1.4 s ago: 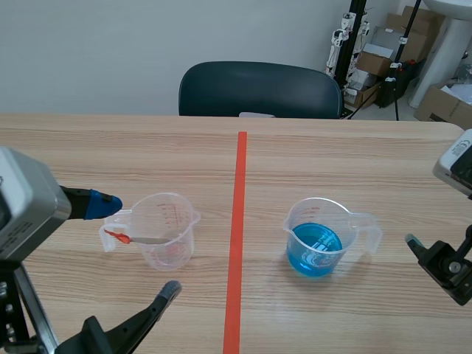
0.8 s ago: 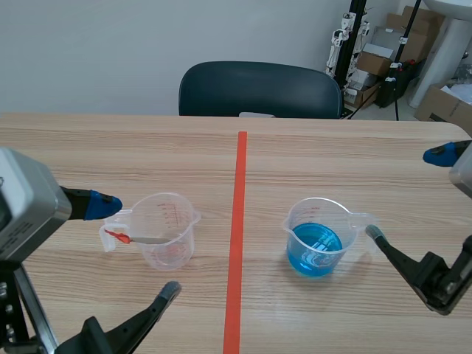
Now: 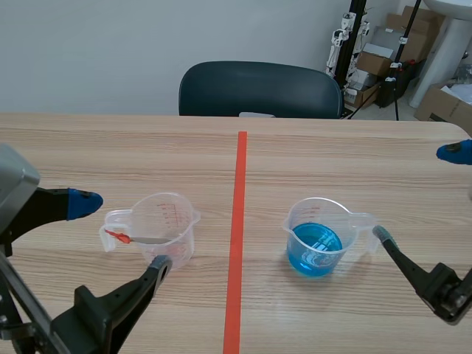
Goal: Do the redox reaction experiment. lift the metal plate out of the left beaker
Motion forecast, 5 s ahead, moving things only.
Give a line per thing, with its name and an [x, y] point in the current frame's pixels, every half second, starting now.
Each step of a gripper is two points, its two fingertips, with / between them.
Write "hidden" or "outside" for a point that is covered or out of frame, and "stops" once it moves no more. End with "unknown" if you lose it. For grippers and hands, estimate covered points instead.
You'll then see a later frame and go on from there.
robot's left gripper: [92, 203]/[154, 250] [61, 210]/[128, 249] [35, 244]/[107, 286] [8, 274]/[88, 314] outside outside outside outside outside outside outside
robot's right gripper: [386, 226]/[446, 153] [387, 243]/[442, 160] [387, 247]/[442, 159] [366, 224]/[413, 131] [292, 243]/[324, 143] [259, 261]/[275, 167] [200, 281]/[214, 182] [152, 281]/[170, 179] [110, 289]/[132, 189] [110, 278]/[129, 195] [121, 236]/[121, 234]

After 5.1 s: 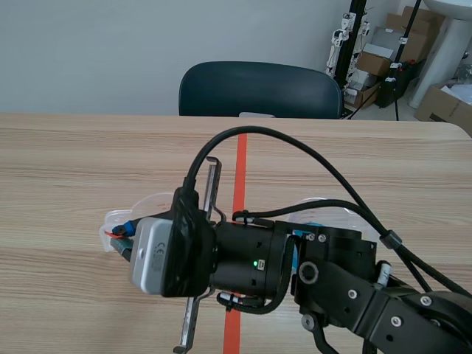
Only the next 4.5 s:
metal plate with orange tab: [150, 240] [153, 228] [157, 216] [155, 212] [154, 212] [166, 187] [151, 173] [148, 140] [128, 123] [136, 112]
robot's right gripper: [121, 236]/[121, 234] [130, 201]/[131, 199] [151, 163]/[152, 162] [154, 163]/[155, 162] [146, 158]/[148, 156] [158, 117]/[159, 116] [150, 81]/[152, 80] [144, 38]/[145, 37] [122, 6]/[124, 6] outside

